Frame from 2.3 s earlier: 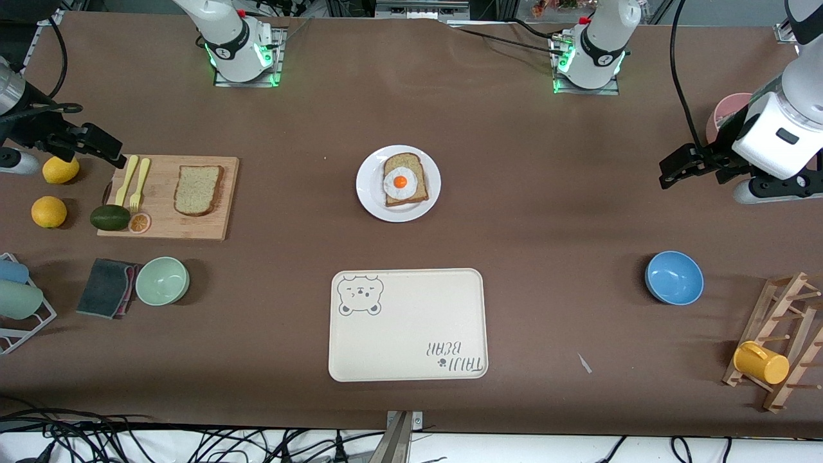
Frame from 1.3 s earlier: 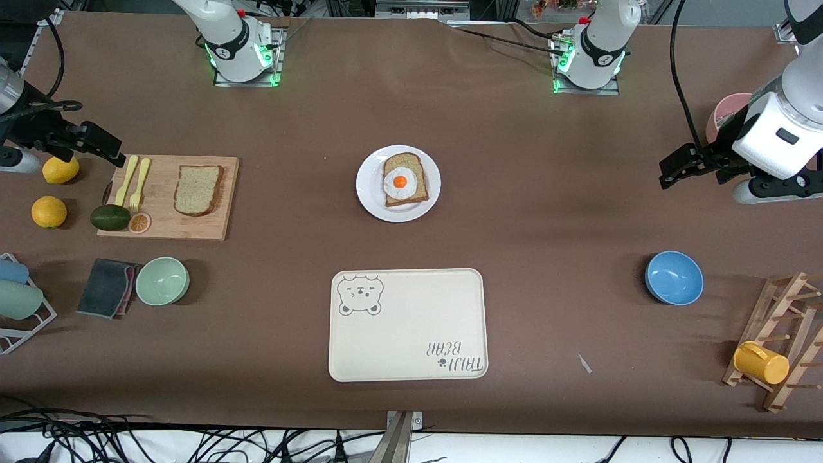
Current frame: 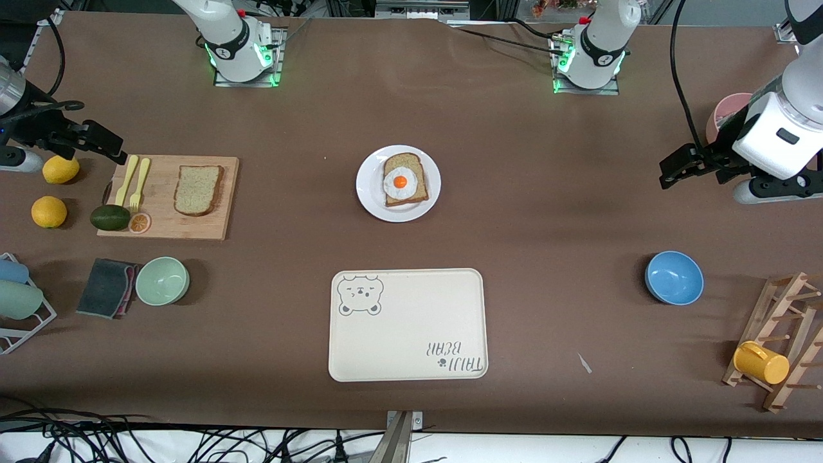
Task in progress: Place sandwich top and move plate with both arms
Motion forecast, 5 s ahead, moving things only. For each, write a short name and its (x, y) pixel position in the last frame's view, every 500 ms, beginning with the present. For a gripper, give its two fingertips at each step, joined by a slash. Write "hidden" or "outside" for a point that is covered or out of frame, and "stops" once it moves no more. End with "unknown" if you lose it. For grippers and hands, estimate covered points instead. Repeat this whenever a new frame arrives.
plain bread slice: (197, 190) (197, 190) (197, 190) (197, 190) (197, 190) (199, 190) (200, 190) (201, 190) (201, 190) (186, 188) (175, 186)
robot's right gripper: (75, 155)/(122, 160) (92, 165)/(138, 169) (146, 190)/(184, 193) (177, 182)/(207, 188) (188, 190)/(215, 198) (194, 191)/(220, 198) (197, 190)/(219, 197) (200, 192)/(214, 196) (204, 193)/(208, 194) (195, 189)/(197, 189) (200, 190)/(200, 190)

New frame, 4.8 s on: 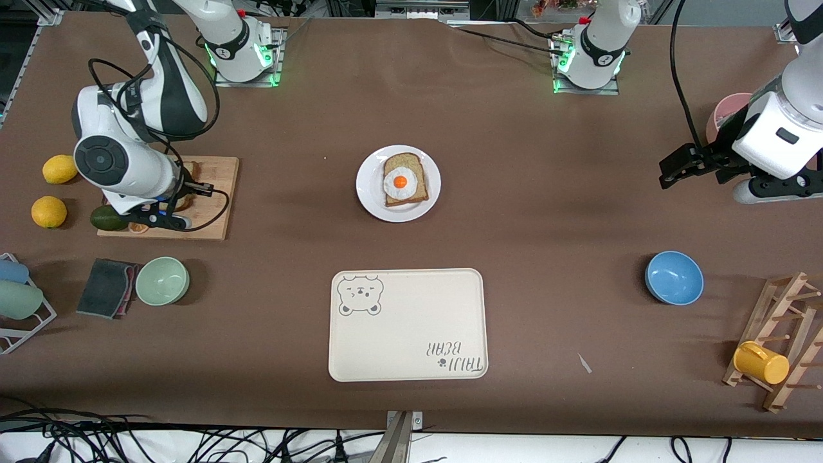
plain bread slice: (175, 186) (174, 186) (173, 185) (172, 185) (172, 185) (171, 185) (163, 181) (188, 181) hidden hidden (400, 179)
robot's right gripper: (196, 189)/(196, 189) (188, 194)/(200, 197) (177, 191)/(194, 197) (182, 190)/(196, 195) (184, 192)/(189, 194) (184, 191)/(186, 192) (173, 186)/(176, 186) (209, 192)/(212, 192) (291, 189)/(294, 189) (368, 177)/(370, 177) (391, 175)/(393, 176)

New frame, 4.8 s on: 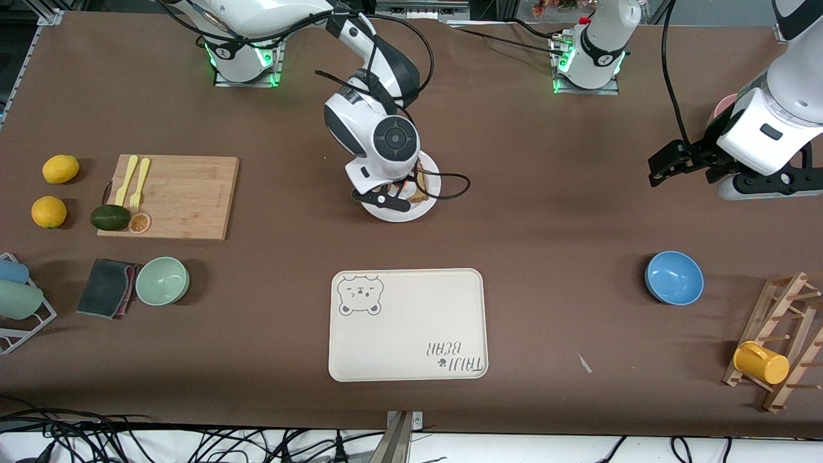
robot's left gripper: (652, 181)/(705, 178) (653, 181)/(706, 178) (653, 181)/(706, 178) (655, 181)/(708, 178) (655, 181)/(708, 178) (655, 181)/(708, 178) (653, 182)/(705, 179) (653, 183)/(705, 180) (654, 183)/(706, 180) (653, 183)/(705, 180) (647, 156)/(701, 153)
robot's right gripper: (386, 174)/(388, 175) (396, 174)/(398, 175) (404, 169)/(406, 170) (405, 178)/(407, 178) (406, 179)/(413, 181) (384, 187)/(416, 200) (324, 206)/(362, 219) (249, 219)/(291, 225) (203, 203)/(247, 205) (158, 195)/(202, 197) (111, 174)/(157, 178)

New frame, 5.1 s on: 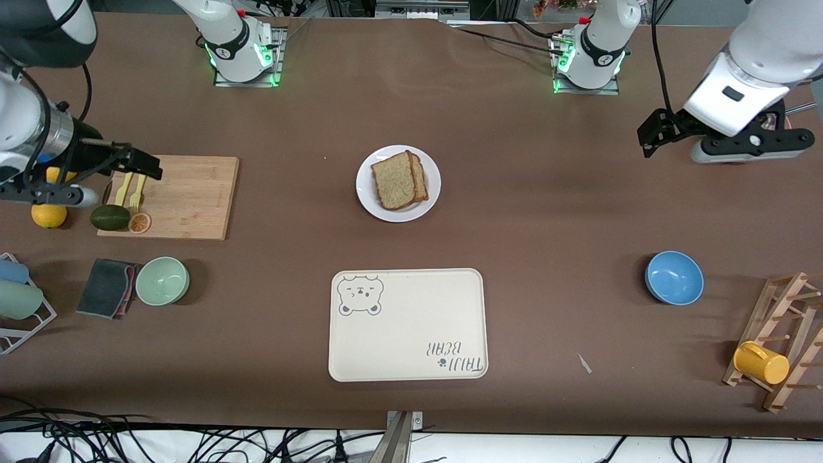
robot's left gripper: (647, 152)/(702, 149) (654, 172)/(704, 167) (637, 180)/(683, 175) (622, 178)/(668, 176) (569, 198)/(604, 200) (502, 207)/(534, 211) (462, 199)/(489, 203) (439, 193)/(467, 199) (451, 209)/(478, 216) (456, 214)/(483, 220) (454, 215)/(481, 219)
robot's right gripper: (112, 170)/(158, 173) (90, 148)/(139, 153) (64, 152)/(113, 156) (69, 152)/(119, 155) (76, 151)/(125, 154) (59, 150)/(107, 155) (64, 150)/(113, 155) (67, 152)/(116, 156) stops

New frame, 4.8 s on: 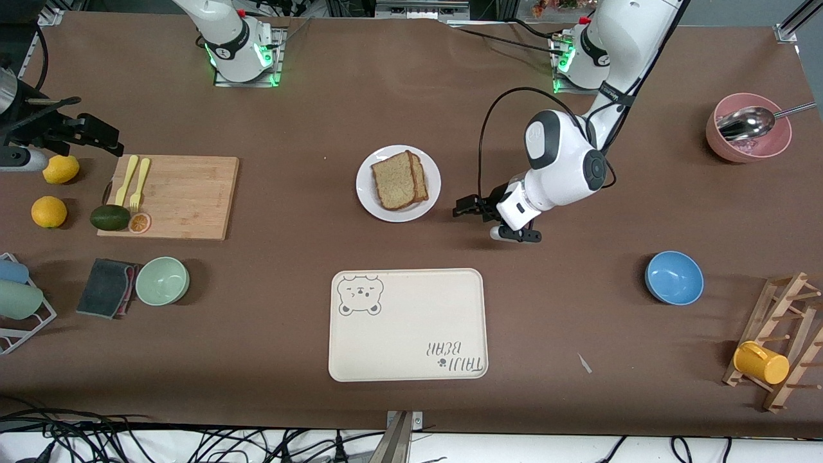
robot's left gripper: (454, 213)/(481, 218) (455, 218)/(483, 222) (451, 215)/(477, 216) (436, 207)/(457, 210) (433, 187)/(450, 194) (430, 171)/(444, 178) (430, 170)/(443, 177) (422, 166)/(432, 171) (423, 172)/(431, 175) stops

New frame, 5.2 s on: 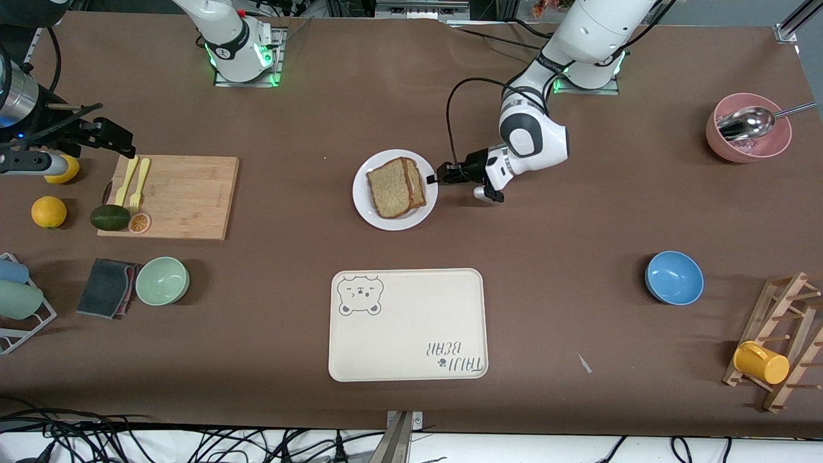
plain bread slice: (390, 188) (390, 214) (401, 263) (410, 300) (411, 322) stops
white plate: (395, 189) (395, 216) (406, 263) (415, 300) (416, 321) stops
bread slice with fried egg: (401, 184) (402, 211) (414, 257) (423, 293) (424, 314) stops
robot's left gripper: (427, 181)/(428, 181) (429, 204)/(429, 205) (441, 251)/(442, 251) (447, 285)/(448, 285) (448, 302)/(449, 301) (446, 304)/(447, 303) (448, 310)/(458, 307) (453, 300)/(468, 298) (478, 286)/(497, 284) (509, 283)/(528, 279) (568, 267)/(591, 266)

